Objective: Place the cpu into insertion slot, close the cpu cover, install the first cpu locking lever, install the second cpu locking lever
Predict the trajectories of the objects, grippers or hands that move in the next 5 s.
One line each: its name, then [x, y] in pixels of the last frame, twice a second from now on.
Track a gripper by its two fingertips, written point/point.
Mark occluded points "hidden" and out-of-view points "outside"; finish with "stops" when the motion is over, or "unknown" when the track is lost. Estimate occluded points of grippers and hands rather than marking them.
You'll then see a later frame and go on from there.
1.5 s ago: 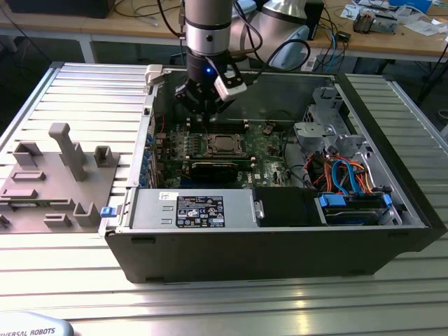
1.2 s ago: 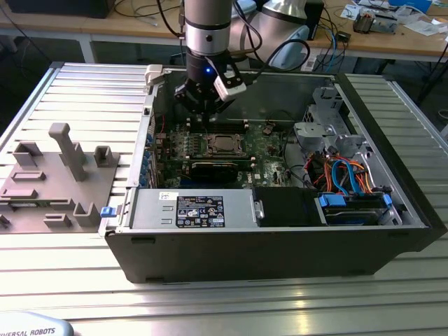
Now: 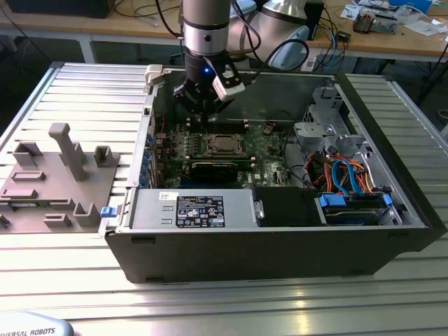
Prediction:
gripper: [205, 127]/[205, 127] [204, 127]/[204, 127] [202, 126]/[201, 126] [200, 125]/[199, 125] [198, 123]/[197, 123] [196, 120]/[196, 120] [196, 118]/[196, 118] [198, 117]/[197, 117] [199, 117]/[199, 117] stops

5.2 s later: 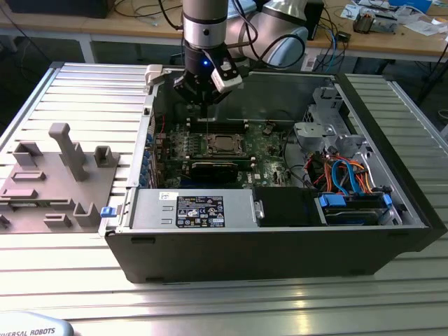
thin metal CPU locking lever: [207, 126] [209, 126] [211, 126] [216, 127] [221, 128] stops
gripper: [203, 117]/[203, 117] [205, 117]/[205, 117] [207, 117]/[207, 117] [208, 117]/[208, 117] [210, 117]/[210, 117] [210, 117]/[210, 117] [211, 118]/[210, 118] [211, 118]/[211, 118] [211, 119]/[211, 119] [214, 122]/[214, 122] [214, 123]/[214, 123]

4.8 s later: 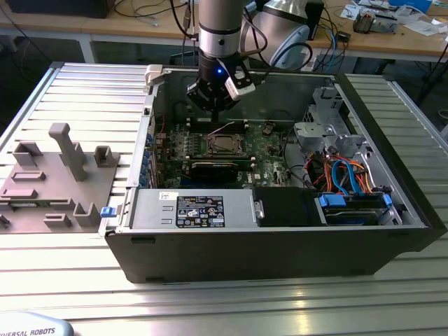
gripper: [214, 122]/[214, 122] [214, 123]/[214, 123] [214, 124]/[214, 124] [214, 124]/[214, 124] [214, 124]/[214, 124] [215, 125]/[214, 125] [216, 126]/[216, 126] [218, 127]/[218, 127] [220, 129]/[220, 129] [222, 130]/[222, 130] [225, 131]/[224, 131]

